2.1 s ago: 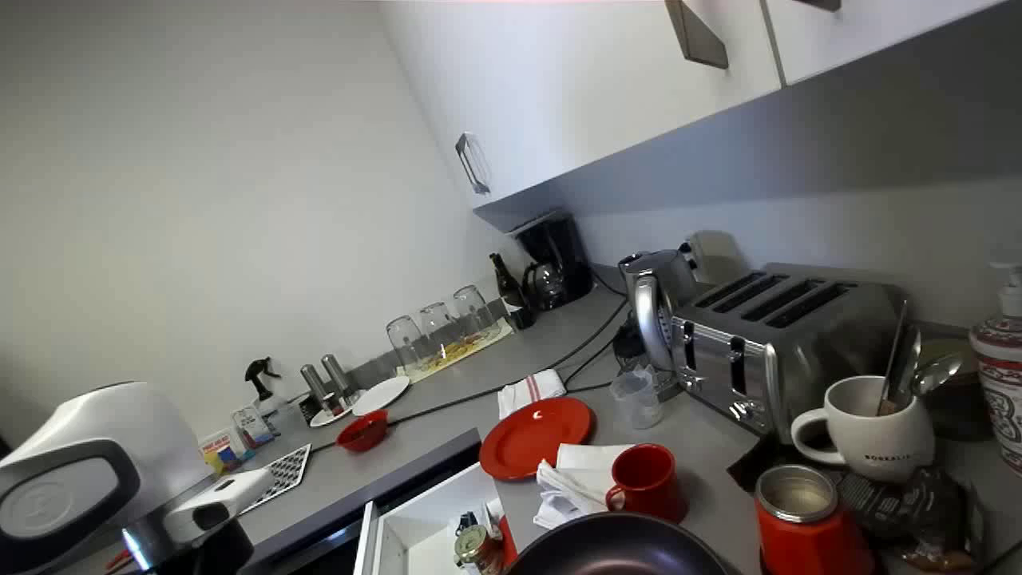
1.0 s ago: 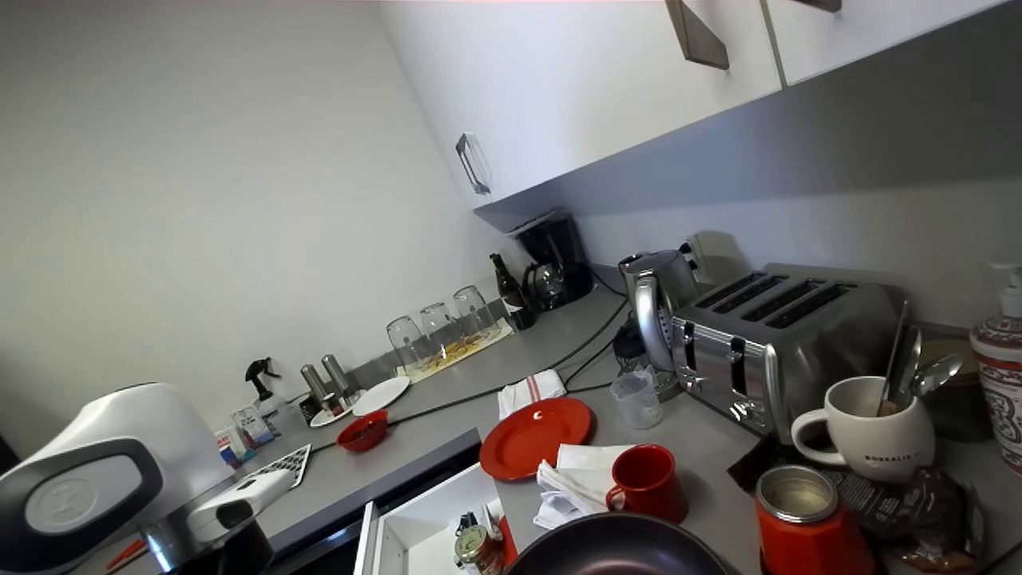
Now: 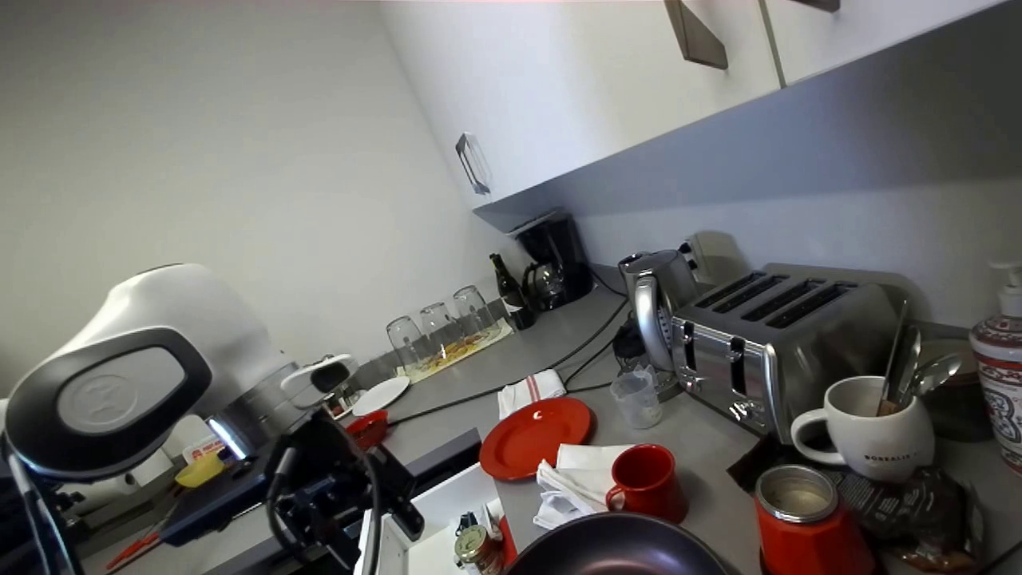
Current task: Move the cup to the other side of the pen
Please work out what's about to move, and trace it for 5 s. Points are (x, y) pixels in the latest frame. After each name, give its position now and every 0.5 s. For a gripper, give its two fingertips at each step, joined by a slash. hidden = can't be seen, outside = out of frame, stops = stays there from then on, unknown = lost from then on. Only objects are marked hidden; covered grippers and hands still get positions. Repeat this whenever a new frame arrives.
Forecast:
gripper: (421, 532)/(362, 558) (480, 543)/outside (545, 521)/(466, 571) (551, 456)/(488, 497) (554, 447)/(495, 486) (561, 456)/(502, 495) (575, 464)/(521, 504) (610, 426)/(555, 471) (633, 413)/(576, 461) (635, 412)/(579, 460) (631, 427)/(578, 471)

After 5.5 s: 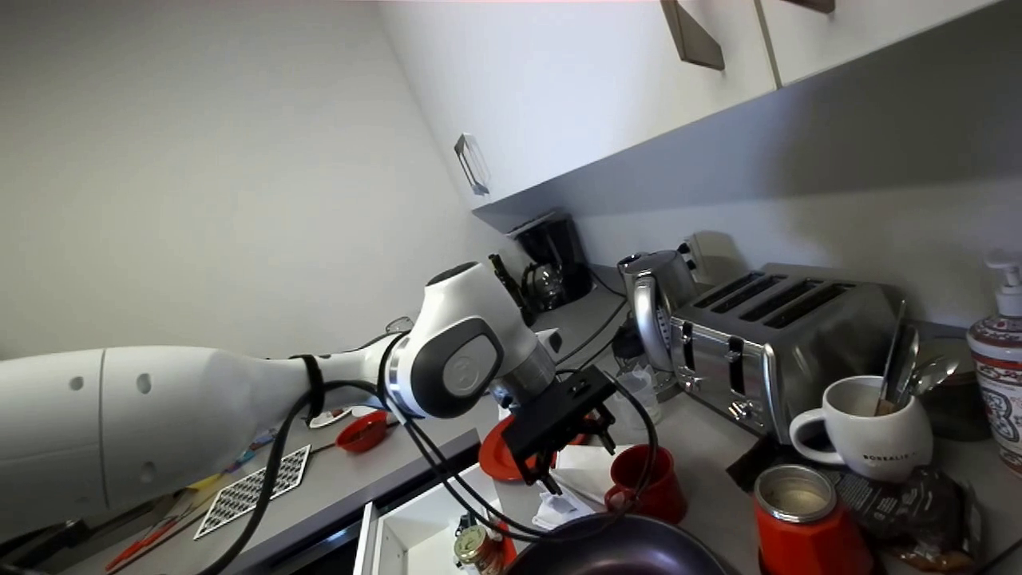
gripper: (610, 454)/(563, 491) (627, 437)/(576, 473) (623, 458)/(568, 488) (634, 478)/(576, 504) (643, 487)/(586, 516) (646, 488)/(597, 529) (648, 479)/(610, 528) (641, 474)/(609, 525) (642, 496)/(622, 530) (636, 509)/(634, 514) (637, 491)/(635, 496)

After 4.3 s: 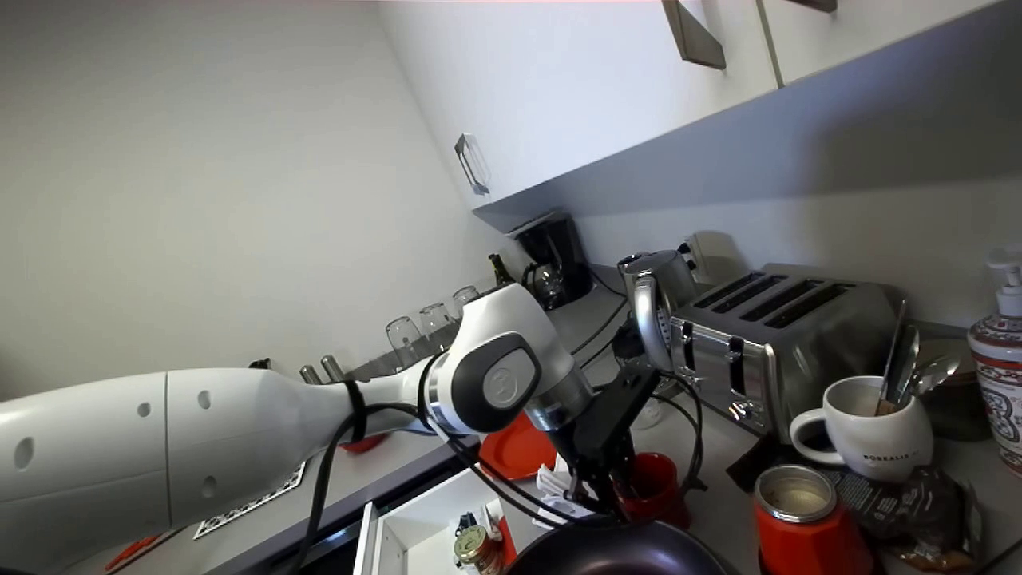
red mug: (652, 494) (650, 491) (648, 460) (642, 423) (634, 440) (615, 493) (582, 517) (563, 546) hidden hidden hidden
gripper: (639, 507)/(629, 524) (637, 504)/(635, 508) (634, 464)/(632, 469) (623, 424)/(620, 428) (611, 440)/(607, 444) (587, 494)/(581, 496) (556, 509)/(550, 510) (536, 526)/(530, 525) outside/(525, 573) outside outside

